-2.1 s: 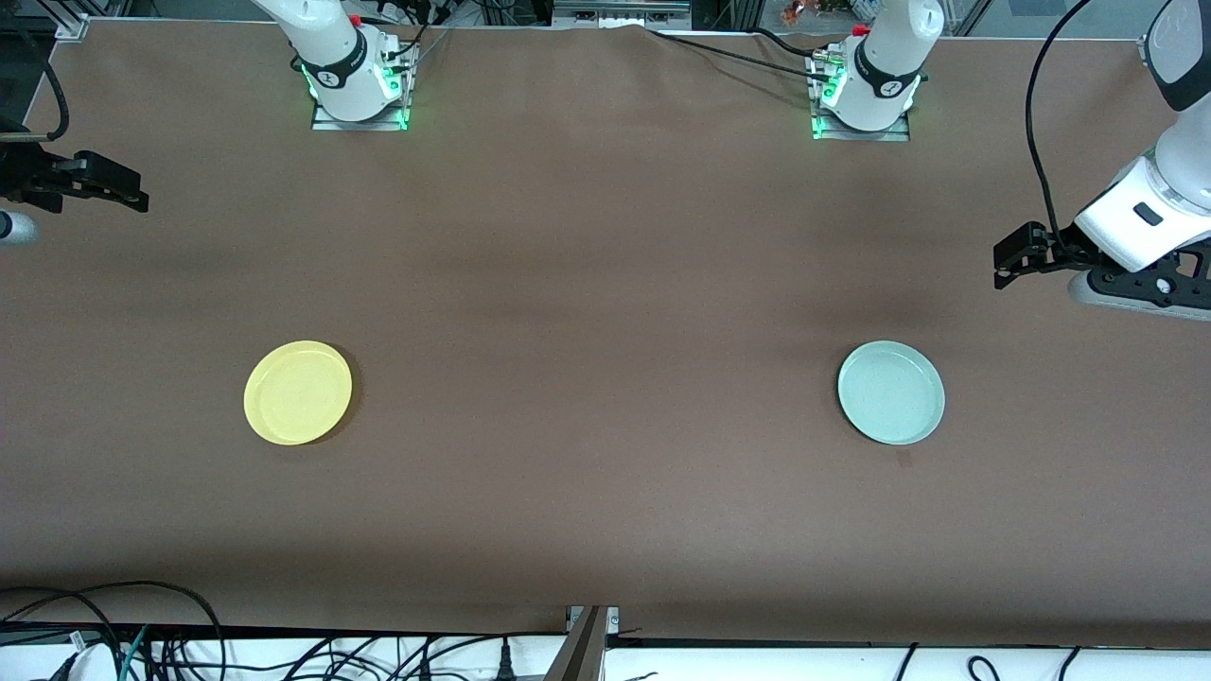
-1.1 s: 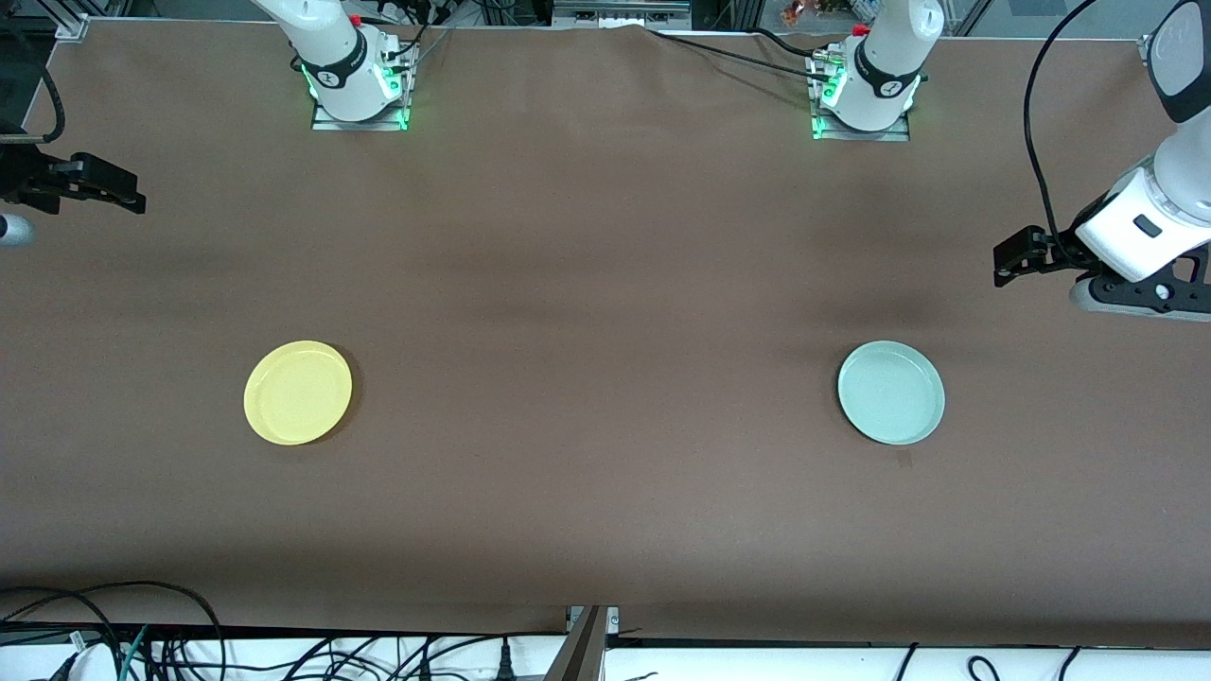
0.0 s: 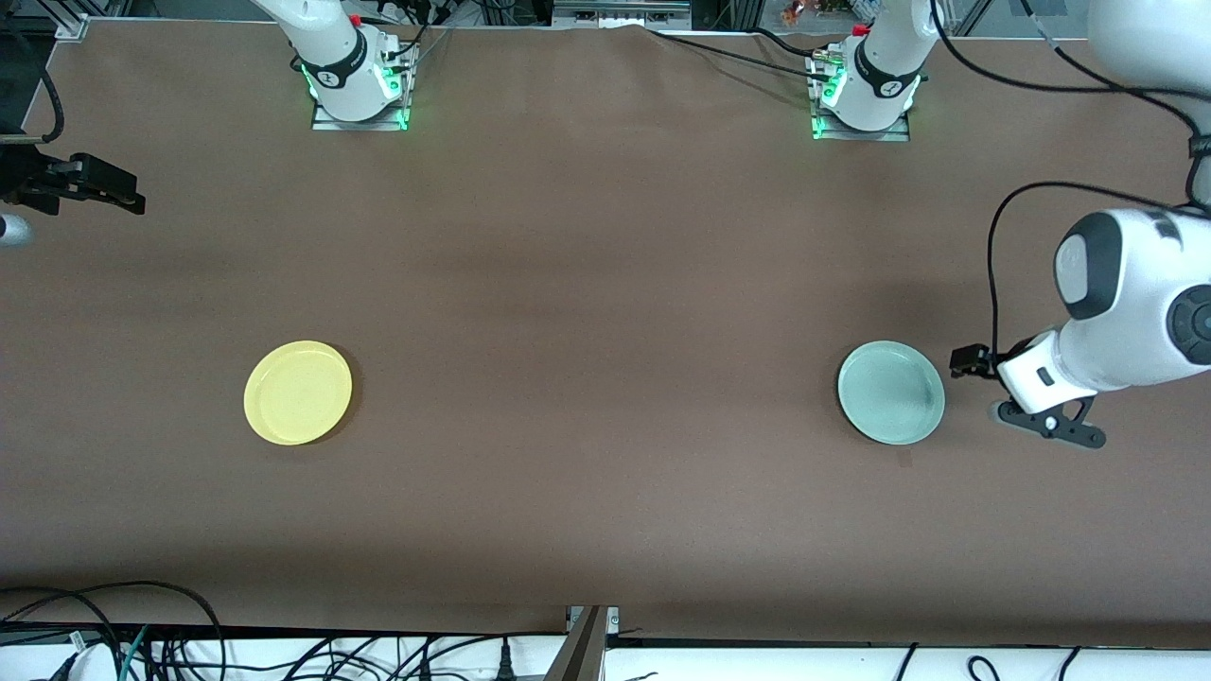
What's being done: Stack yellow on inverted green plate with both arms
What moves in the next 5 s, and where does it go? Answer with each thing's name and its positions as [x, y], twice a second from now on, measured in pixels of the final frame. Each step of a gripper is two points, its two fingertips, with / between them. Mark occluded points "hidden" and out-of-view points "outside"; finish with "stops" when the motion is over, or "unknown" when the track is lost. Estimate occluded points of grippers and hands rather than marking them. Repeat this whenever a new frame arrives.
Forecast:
pale green plate: [891, 392] [891, 392] [891, 392] [888, 390] [881, 385] [869, 375] [844, 359] [801, 355] [756, 356] [739, 356] [716, 346]
robot's left gripper: [955, 372]/[1014, 390] [934, 395]/[980, 426] [915, 390]/[956, 423] [919, 404]/[937, 420] [928, 420]/[930, 422] [927, 410]/[929, 412] [876, 387]/[878, 388] [818, 357]/[820, 358] [775, 351]/[776, 351] [750, 336]/[751, 336] [726, 324]/[727, 323]
robot's right gripper: [60, 207]/[138, 207] [60, 207]/[138, 207] [60, 207]/[138, 207] [60, 207]/[138, 207] [59, 207]/[138, 207] [58, 206]/[137, 207] [57, 206]/[136, 207] [55, 206]/[133, 207] [65, 209]/[140, 209] [67, 230]/[142, 230] [126, 318]/[192, 318]

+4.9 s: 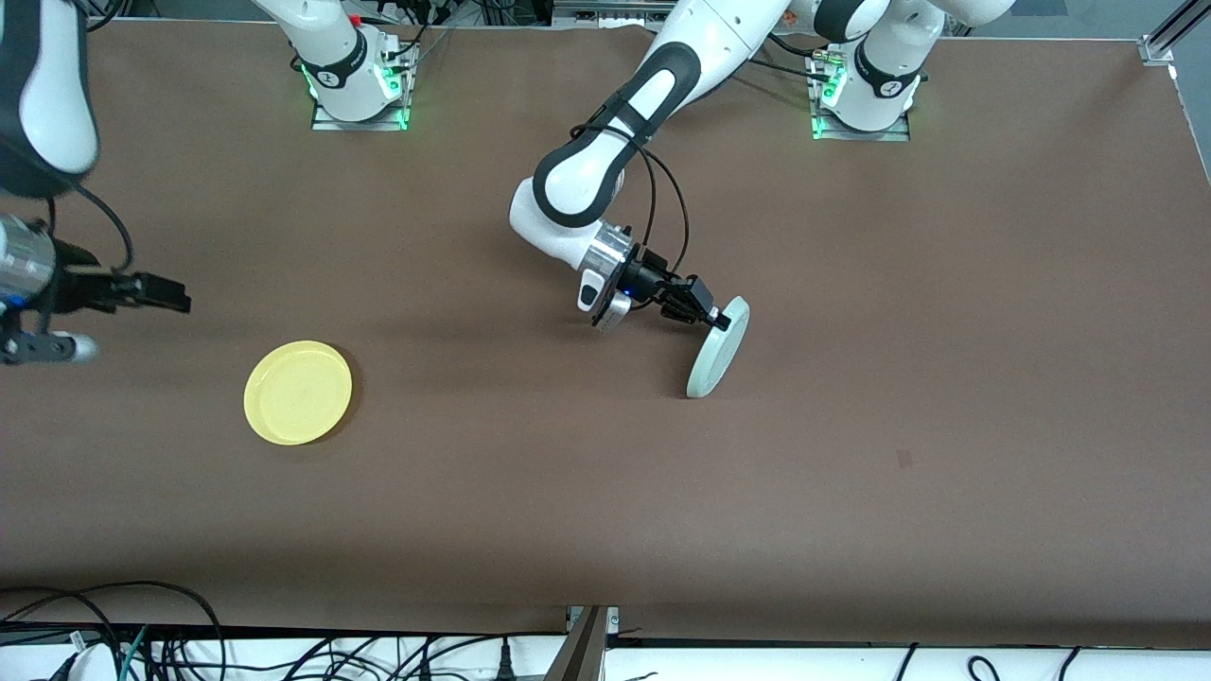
pale green plate: [719, 348] [699, 341] [677, 349] stops
yellow plate: [297, 392] [297, 392] [297, 392] [297, 392] [297, 392] [302, 393] [340, 400] [377, 408] [434, 404] [527, 382] [621, 359]
robot's left gripper: [728, 325]/[729, 325] [689, 317]/[708, 311] [628, 333]/[682, 328] [692, 377]/[752, 377] [829, 394]/[894, 391] [923, 335]/[1000, 343] [996, 302]/[1075, 310] [984, 271]/[1061, 280] [981, 269]/[1057, 278] [974, 268]/[1050, 278] [951, 264]/[1026, 277]
robot's right gripper: [116, 304]/[183, 304] [177, 370]/[234, 372] [204, 384]/[253, 390] [226, 392]/[271, 400] [230, 395]/[275, 402] [228, 393]/[268, 399] [249, 396]/[260, 397] [274, 414]/[276, 414] [393, 412]/[395, 412] [529, 396]/[530, 396] [618, 341]/[619, 341]

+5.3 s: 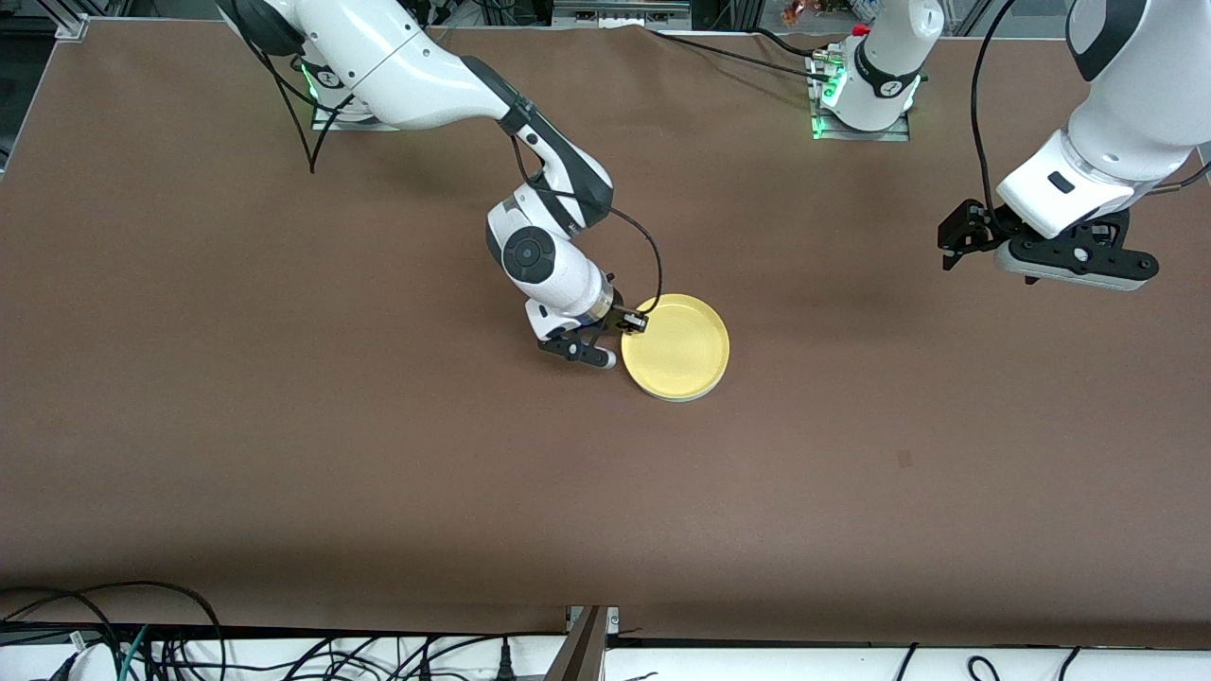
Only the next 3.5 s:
robot's right gripper: [628, 330]/[630, 331] [629, 329]/[632, 330] [576, 352]/[609, 364] [396, 389]/[447, 400] [238, 399]/[301, 400] [108, 313]/[183, 314] [65, 229]/[147, 230] [57, 224]/[136, 227]

